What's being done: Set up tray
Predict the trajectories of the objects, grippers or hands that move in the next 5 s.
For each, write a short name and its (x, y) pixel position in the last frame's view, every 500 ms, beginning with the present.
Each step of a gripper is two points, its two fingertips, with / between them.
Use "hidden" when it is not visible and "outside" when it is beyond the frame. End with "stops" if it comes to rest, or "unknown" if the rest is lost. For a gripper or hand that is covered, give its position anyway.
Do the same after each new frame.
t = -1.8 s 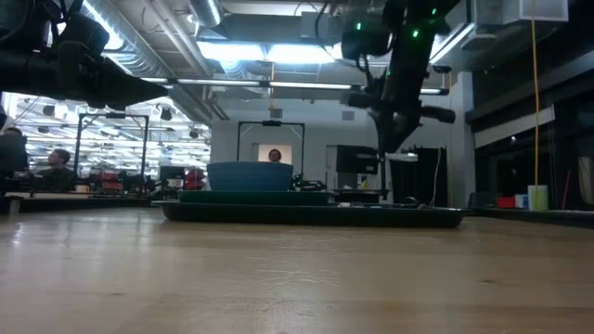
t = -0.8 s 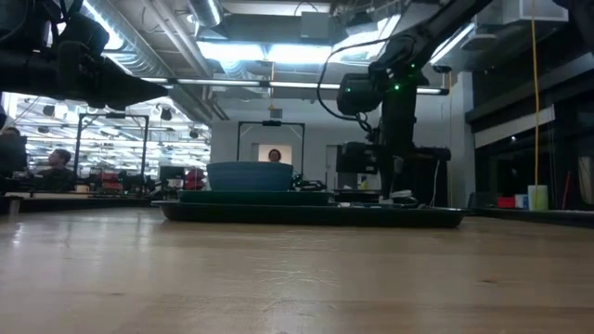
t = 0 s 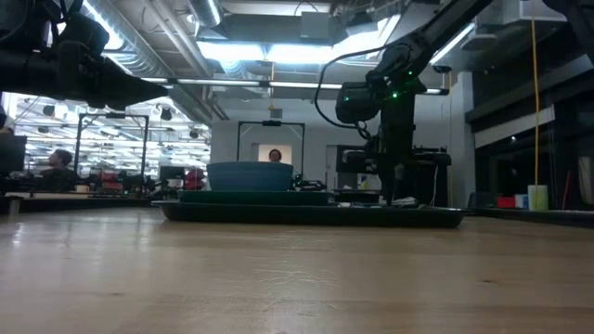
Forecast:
robot's right gripper: (386, 207)/(390, 207) (385, 207)/(391, 207) (386, 206)/(391, 206) (384, 206)/(389, 206) (384, 206)/(389, 206) (384, 205)/(389, 206) (382, 205)/(391, 206) (382, 196)/(394, 196) (400, 138)/(401, 138) (388, 139)/(389, 139) (419, 143)/(419, 143)

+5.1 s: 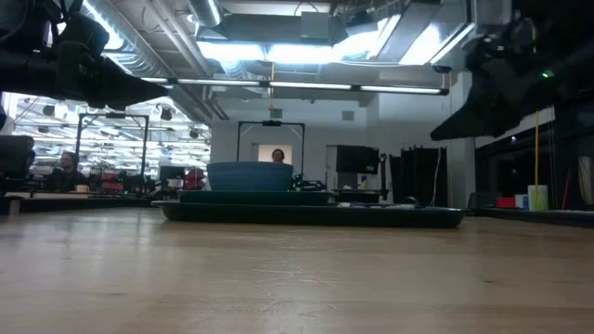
robot's right gripper: (424, 140)/(424, 140) (435, 124)/(435, 124) (444, 106)/(444, 106) (450, 106)/(449, 107) (450, 108)/(449, 110) (460, 98)/(458, 99) (493, 73)/(489, 75) stops

